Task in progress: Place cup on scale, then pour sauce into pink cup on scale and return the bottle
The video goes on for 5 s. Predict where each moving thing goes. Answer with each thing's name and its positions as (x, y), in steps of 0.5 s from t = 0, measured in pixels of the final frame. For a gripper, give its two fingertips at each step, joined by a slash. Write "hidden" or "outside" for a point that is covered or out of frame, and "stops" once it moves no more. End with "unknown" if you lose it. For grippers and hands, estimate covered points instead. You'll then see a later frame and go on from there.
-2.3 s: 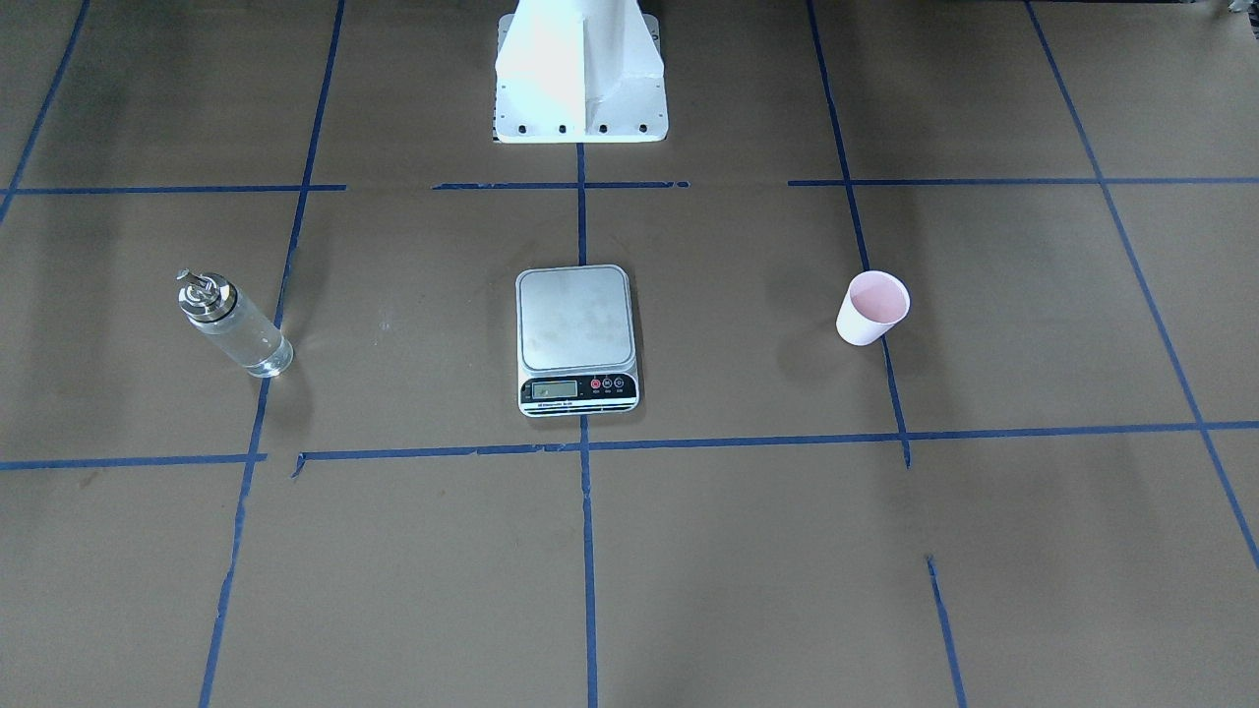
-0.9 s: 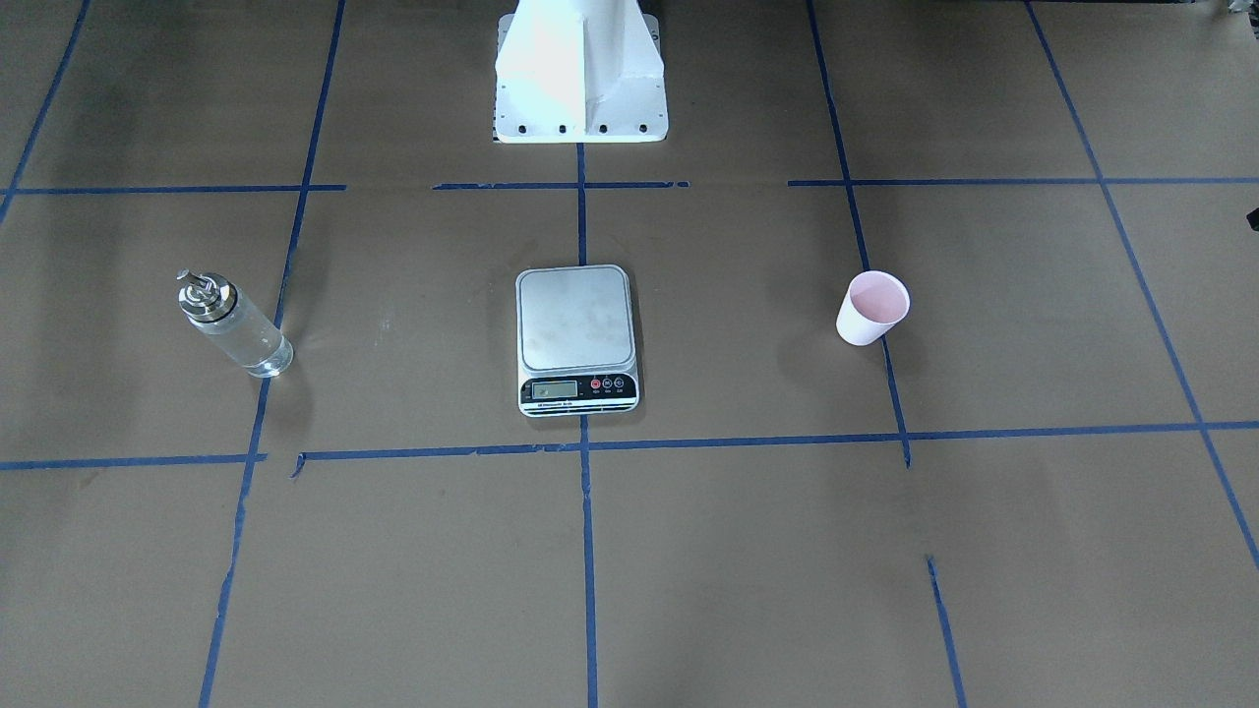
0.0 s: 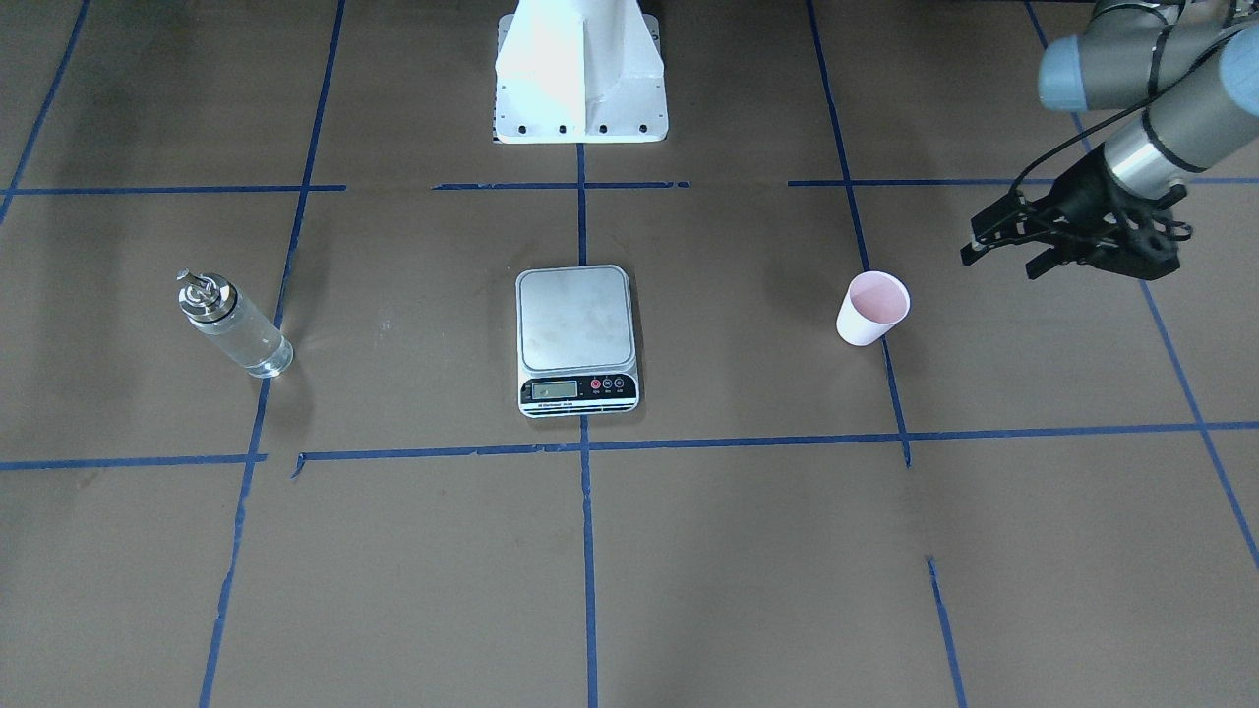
pink cup: (871, 309) (871, 309) (871, 309) (869, 308) (762, 297) (656, 285) (582, 281) (573, 292) stops
robot's left gripper: (1025, 272)/(965, 258) (934, 287)/(873, 281) (921, 298)/(868, 294) (900, 306)/(873, 304) (862, 299)/(860, 299) (686, 284)/(684, 284) (608, 264)/(606, 264) (599, 271)/(595, 271) (605, 283)/(592, 284) (623, 265)/(582, 265) (733, 230)/(680, 224)

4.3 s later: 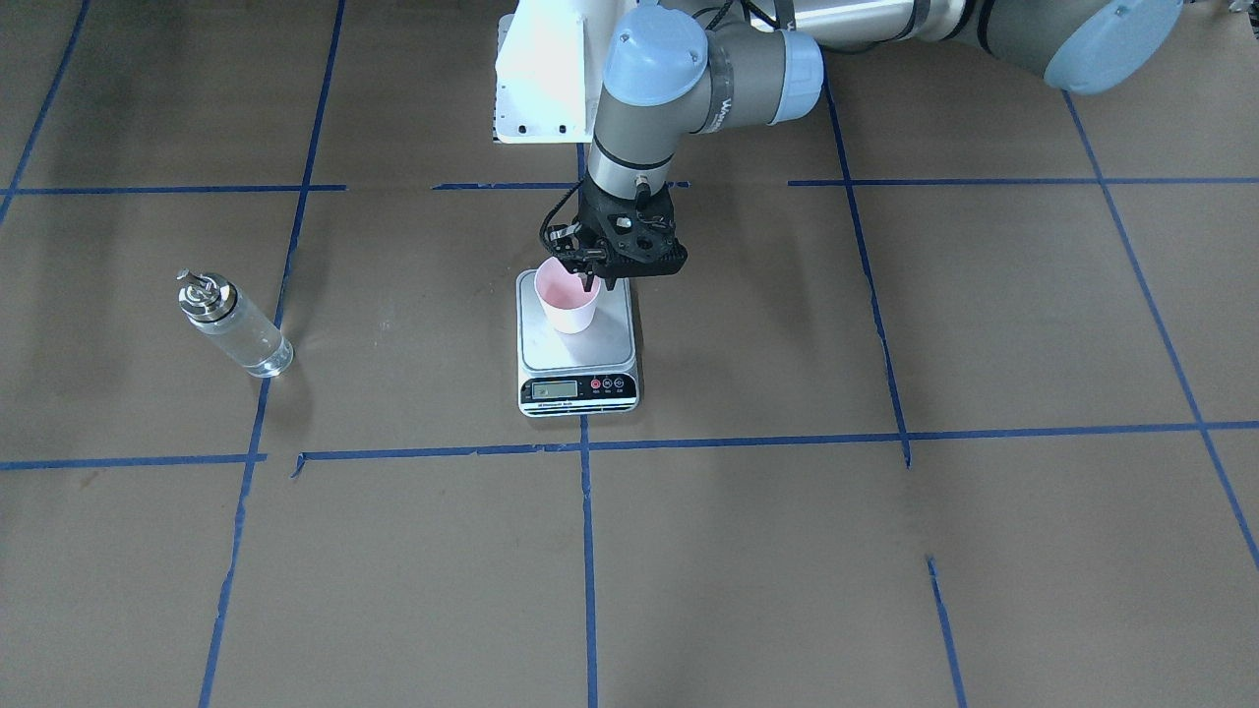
robot's left gripper: (608, 276)/(583, 276) (689, 241)/(638, 237) (768, 225)/(715, 217) (780, 228)/(726, 221) (850, 252)/(785, 243) (941, 275)/(866, 264) (964, 274)/(883, 262) (967, 270)/(882, 256) stops
robot's right gripper: outside outside (105, 238)/(41, 263) (205, 200)/(142, 231) (300, 214)/(235, 236) (300, 240)/(231, 254) (275, 261)/(203, 269) (275, 277)/(202, 282) (282, 297)/(207, 299) (291, 305)/(216, 307) (278, 318)/(203, 318)

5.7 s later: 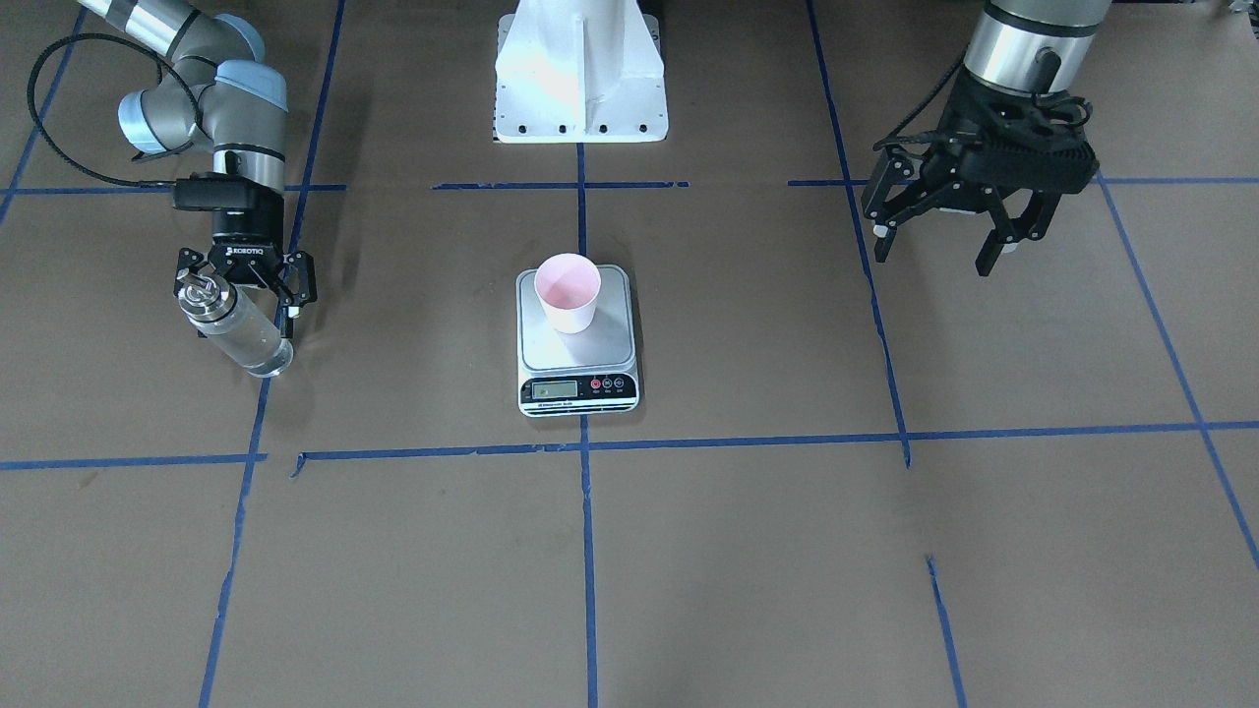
clear glass bottle with metal spout: (236, 324) (236, 324) (236, 324) (237, 324) (246, 320) (273, 297) (321, 272) (367, 265) (400, 265) (431, 266) (427, 270)
robot's right gripper: (285, 339)/(209, 338) (285, 344)/(210, 344) (292, 344)/(219, 346) (288, 347)/(216, 348) (278, 350)/(225, 352) (316, 318)/(257, 323) (367, 309)/(306, 310) (424, 293)/(367, 290) (435, 298)/(387, 285) (433, 303)/(394, 286) (428, 314)/(395, 295)

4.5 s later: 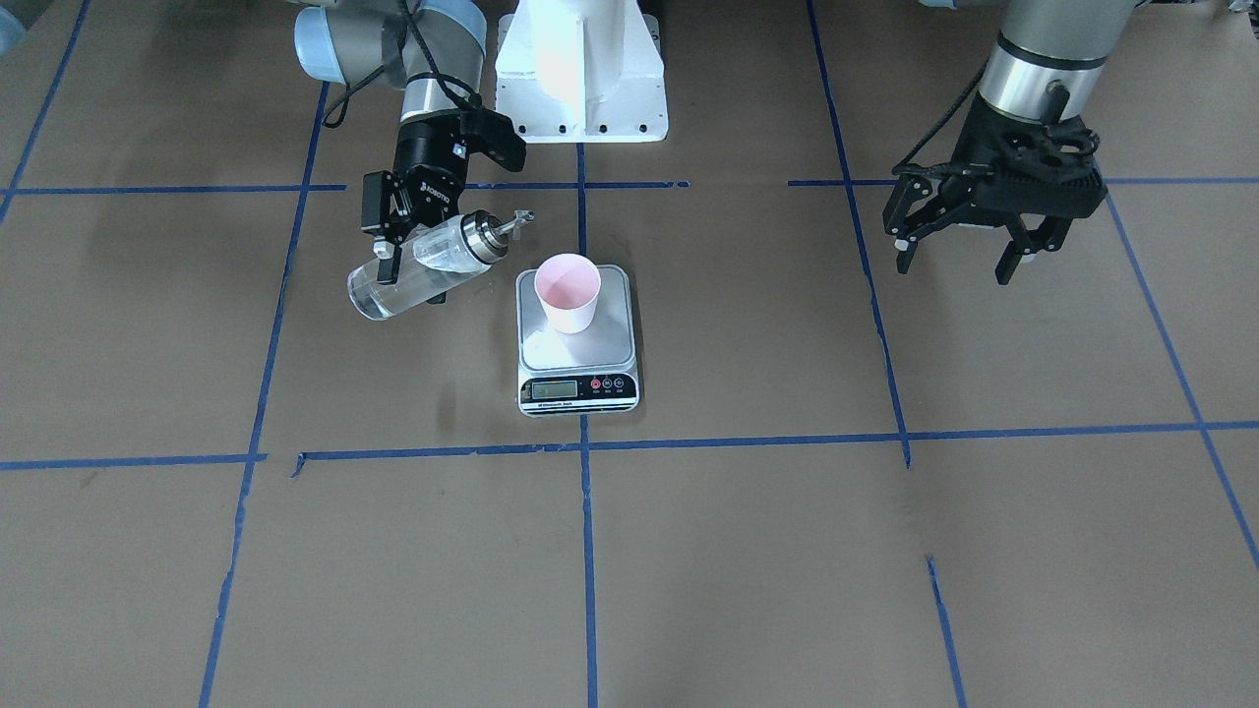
clear glass bottle with metal spout: (431, 265) (428, 270) (424, 275) (421, 279) (419, 278) (418, 276) (417, 274) (418, 269) (419, 263) (421, 257) (391, 257)
robot's right gripper: (433, 303)/(394, 286) (428, 313)/(395, 295) (420, 315)/(394, 294) (409, 314)/(394, 290) (401, 312)/(395, 287) (397, 310)/(396, 284) (395, 308)/(397, 281) (394, 307)/(388, 278) (411, 312)/(375, 291) (448, 296)/(394, 289) (384, 290)/(331, 294)

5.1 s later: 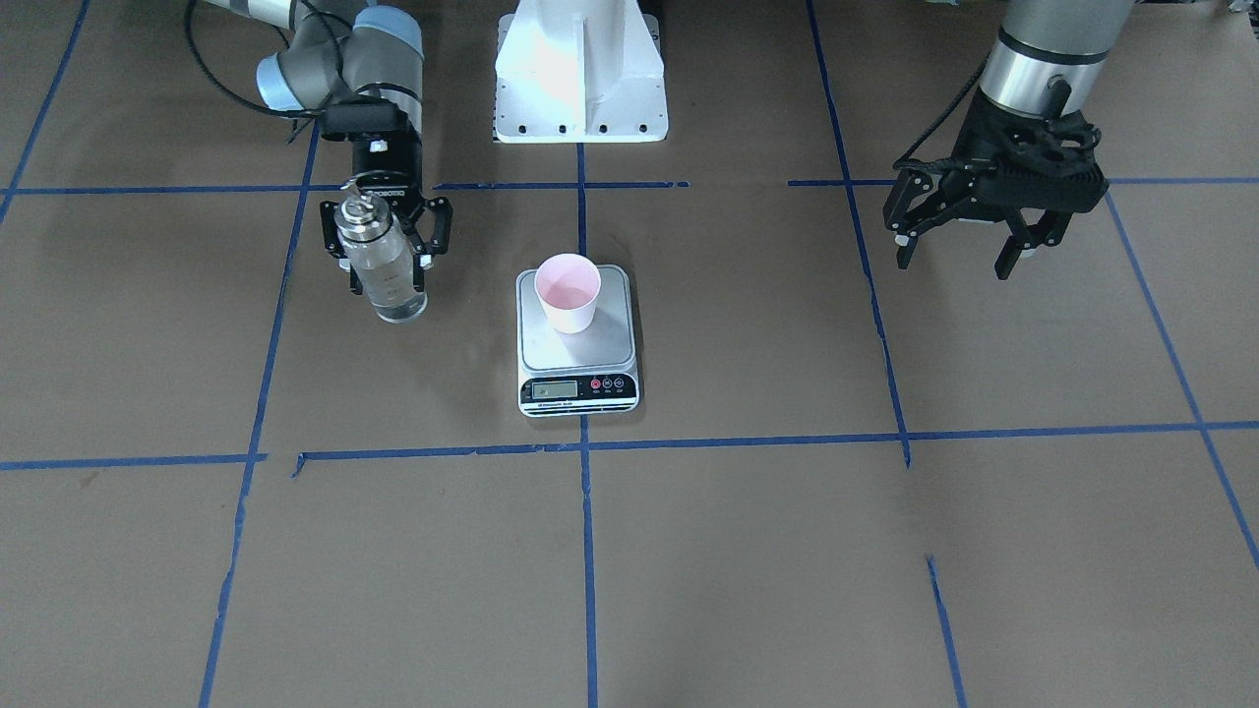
clear glass bottle with metal spout: (382, 258) (258, 272) (261, 282) (276, 292) stops
robot's left gripper: (994, 274)/(904, 263) (994, 273)/(904, 262) (994, 268)/(903, 256) (995, 264)/(903, 252) (995, 263)/(904, 252) (994, 262)/(903, 252) (994, 261)/(903, 251) (994, 262)/(903, 251) (1021, 263)/(931, 250) (1146, 287)/(1054, 266) outside/(1228, 292)
robot's right gripper: (349, 292)/(297, 296) (286, 302)/(237, 306) (298, 314)/(249, 318) (311, 318)/(261, 321) (319, 311)/(247, 314) (333, 287)/(262, 291) (329, 252)/(260, 260) (198, 239)/(130, 255) (114, 279)/(38, 294) (26, 379)/outside outside

